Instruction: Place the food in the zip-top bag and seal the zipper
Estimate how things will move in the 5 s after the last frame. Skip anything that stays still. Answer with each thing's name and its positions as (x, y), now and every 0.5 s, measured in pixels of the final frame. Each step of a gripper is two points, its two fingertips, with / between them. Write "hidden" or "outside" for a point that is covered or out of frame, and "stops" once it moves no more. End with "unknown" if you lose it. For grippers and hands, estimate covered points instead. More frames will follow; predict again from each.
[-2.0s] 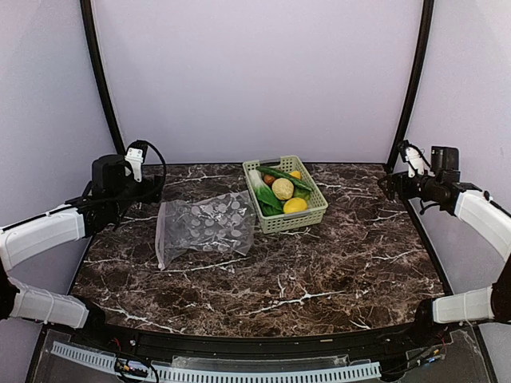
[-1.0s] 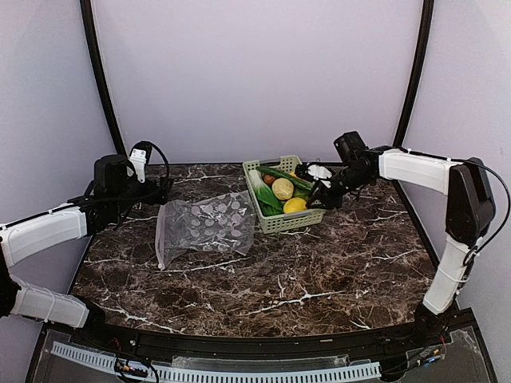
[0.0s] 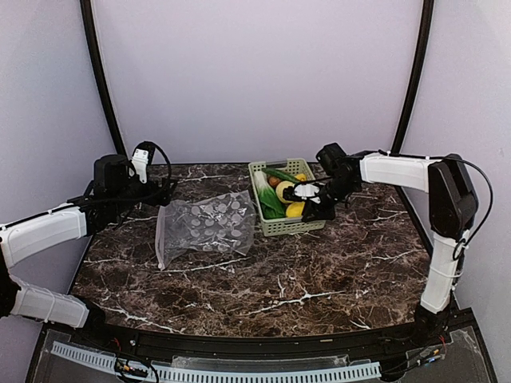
pale green plastic basket: (287, 197) (320, 214) (338, 235) (342, 243) stops
clear dotted zip-top bag: (205, 226) (205, 226) (205, 226) (205, 226) (205, 226) (205, 226) (205, 226) (194, 206) (169, 168) (168, 199) (190, 226)
bok choy: (269, 197) (298, 212) (316, 235) (318, 243) stops
long green cucumber: (290, 178) (323, 195) (342, 216) (346, 226) stops
yellow lemon: (298, 210) (325, 231) (346, 256) (348, 264) stops
round cream-colored vegetable: (287, 191) (318, 209) (338, 231) (339, 239) stops
brown potato: (276, 181) (313, 195) (331, 214) (332, 219) stops
orange-yellow mango: (298, 180) (334, 200) (352, 221) (353, 227) stops
round green fruit: (306, 196) (337, 217) (357, 239) (359, 247) stops
robot's left gripper: (150, 175)/(176, 182) (150, 176)/(176, 182) (150, 180)/(176, 185) (145, 199)/(173, 196) (144, 243)/(162, 234) (152, 243)/(165, 234) (157, 245)/(167, 238) (165, 231)/(165, 231) (139, 159)/(139, 159) (190, 214)/(190, 215) (224, 232)/(238, 245)
robot's right gripper: (304, 221)/(304, 216) (330, 243)/(330, 239) (353, 278)/(353, 273) (345, 249)/(343, 225) (333, 244)/(330, 225) (289, 236)/(288, 218) (251, 251)/(250, 235) (241, 259)/(240, 245) (259, 221)/(256, 206) (299, 130)/(302, 126) (372, 30)/(374, 46)

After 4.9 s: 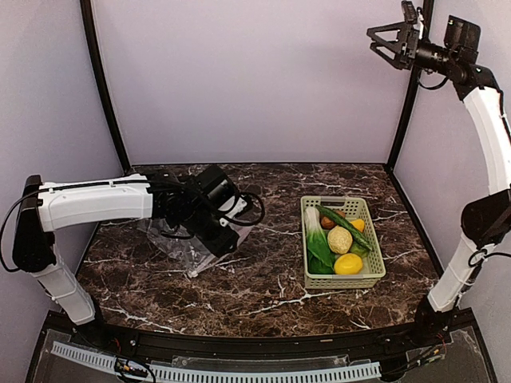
clear dotted zip-top bag: (190, 226) (192, 227) (192, 229) (193, 231) (193, 231) (193, 231) (192, 220) (204, 208) (214, 203) (218, 203) (221, 203)
robot's left gripper: (221, 237)/(234, 249) (222, 234)/(238, 245) (214, 222)/(233, 240) (218, 235)/(229, 251) (224, 241)/(233, 254) (223, 243)/(225, 248) (219, 216)/(219, 217) (225, 198)/(225, 198) (233, 191)/(233, 191) (234, 189)/(234, 189) (224, 178)/(224, 178)
robot's right gripper: (366, 33)/(369, 47) (386, 24)/(383, 43) (366, 101)/(376, 110) (370, 169)/(387, 163) (370, 169)/(387, 161) (370, 168)/(386, 161) (334, 175)/(345, 163) (270, 176)/(281, 169) (249, 182)/(263, 181) (247, 185)/(252, 185) (254, 186)/(258, 186)

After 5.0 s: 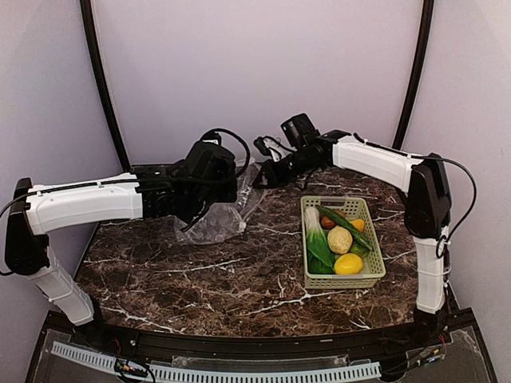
clear dotted zip-top bag: (221, 203) (217, 205) (218, 208) (217, 209) (214, 211) (214, 211) (212, 213) stops
bok choy: (318, 243) (318, 243) (318, 243) (318, 243) (318, 244) (318, 243) (322, 215) (334, 213) (349, 217) (338, 239) (338, 239)
long green cucumber: (346, 226) (346, 226) (346, 226) (348, 226) (354, 227) (357, 228) (356, 226) (358, 228) (360, 230) stops
round cream-colored vegetable: (339, 239) (339, 239) (339, 239) (339, 239) (339, 240) (338, 239) (345, 241) (334, 244) (320, 247) (317, 251) (317, 251)
robot's left gripper: (224, 178)/(224, 178) (227, 187)/(227, 187) (231, 191)/(232, 191) (231, 195)/(231, 195) (227, 197)/(227, 197) (227, 197)/(227, 197) (225, 199)/(225, 199) (222, 199)/(223, 199) (223, 199)/(223, 199) (222, 200)/(223, 200) (227, 203)/(227, 203)
robot's right gripper: (254, 186)/(258, 186) (292, 173)/(295, 166) (322, 207)/(327, 203) (317, 233)/(325, 226) (308, 223)/(320, 220) (307, 227)/(317, 226) (310, 189)/(318, 186) (325, 177)/(330, 167) (325, 209)/(326, 197) (323, 210)/(330, 187) (335, 221)/(348, 207)

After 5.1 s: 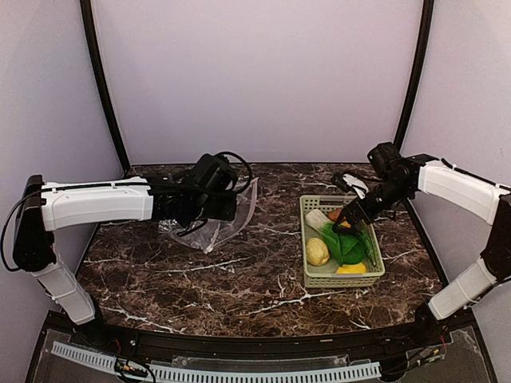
clear dotted zip-top bag: (212, 216) (212, 216) (212, 216) (215, 214) (220, 209) (227, 206) (236, 203) (234, 208) (241, 213) (244, 215) (239, 211)
bok choy: (338, 239) (339, 240) (341, 238) (335, 227) (321, 210) (304, 201) (285, 200) (270, 210) (264, 219) (254, 228) (244, 227)
robot's left gripper: (227, 203)/(228, 203) (227, 204)/(227, 204) (227, 204)/(227, 204) (232, 197)/(233, 197) (244, 193)/(244, 193) (248, 191)/(249, 191) (256, 185)/(256, 185) (271, 188)/(271, 188) (263, 197)/(263, 197) (259, 196)/(259, 196) (237, 186)/(237, 186)
robot's right gripper: (333, 230)/(348, 216) (332, 251)/(349, 234) (341, 248)/(349, 239) (348, 225)/(350, 223) (333, 201)/(334, 200) (316, 212)/(316, 211) (292, 202)/(293, 203) (276, 212)/(280, 213) (287, 194)/(294, 193) (292, 210)/(298, 200) (285, 196)/(295, 184)

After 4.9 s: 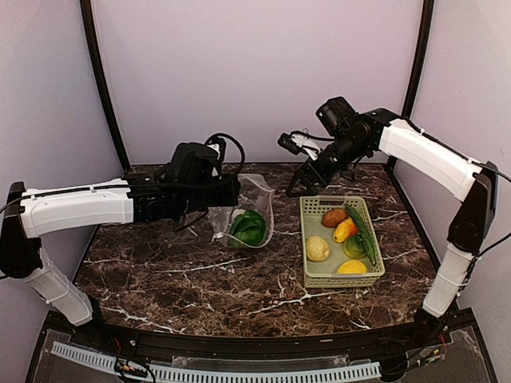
clear dotted zip-top bag: (240, 211) (239, 204) (241, 196) (242, 187) (218, 188) (236, 212) (245, 217) (245, 218) (244, 218) (244, 218) (244, 208)
bok choy: (246, 227) (242, 222) (240, 216) (239, 210) (212, 210) (233, 227) (241, 228) (241, 229) (239, 230) (239, 230) (240, 222)
long green cucumber: (363, 233) (363, 233) (363, 233) (363, 233) (363, 233) (363, 233) (363, 233) (363, 233) (364, 232) (363, 226) (347, 176)
robot's left gripper: (239, 186)/(239, 186) (229, 181)/(229, 181) (232, 175)/(232, 175) (230, 170)/(230, 170) (205, 153)/(205, 153) (226, 187)/(226, 187) (261, 191)/(261, 191) (261, 193)/(261, 193) (257, 192)/(257, 192) (257, 192)/(257, 192) (260, 179)/(260, 179)
robot's right gripper: (287, 195)/(298, 183) (267, 208)/(274, 200) (266, 196)/(268, 195) (262, 165)/(262, 165) (245, 159)/(245, 159) (287, 194)/(294, 182) (340, 206)/(346, 200) (344, 201)/(353, 197) (348, 212)/(354, 209) (347, 208)/(350, 207) (334, 146)/(336, 145)

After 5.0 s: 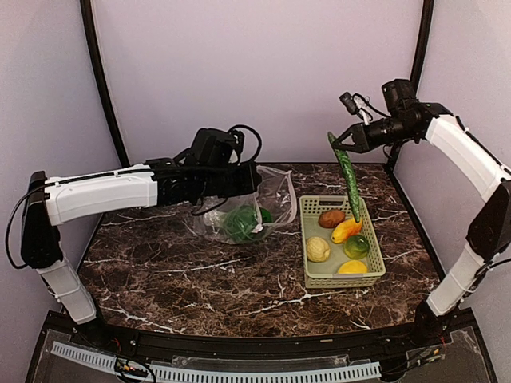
clear dotted zip-top bag: (244, 207) (247, 206) (249, 214) (250, 223) stops
bok choy: (240, 222) (243, 221) (247, 226) (246, 234) stops
long green cucumber: (347, 176) (323, 204) (315, 229) (316, 249) (318, 247) (318, 247) (313, 239) (306, 234) (294, 238) stops
robot's left gripper: (260, 179)/(260, 179) (265, 175)/(265, 175) (273, 190)/(273, 190) (277, 204)/(277, 204) (276, 204)/(276, 203) (275, 203)/(275, 203) (274, 205)/(274, 205) (282, 208)/(282, 208) (277, 208)/(277, 208) (277, 202)/(277, 202) (277, 202)/(277, 202)
robot's right gripper: (334, 146)/(336, 145) (296, 180)/(296, 179) (289, 208)/(291, 207) (299, 222)/(312, 212) (321, 257)/(331, 247) (327, 268)/(332, 261) (330, 259)/(333, 255) (320, 250)/(323, 247) (314, 229)/(322, 222) (320, 249)/(325, 237) (318, 252)/(321, 245)

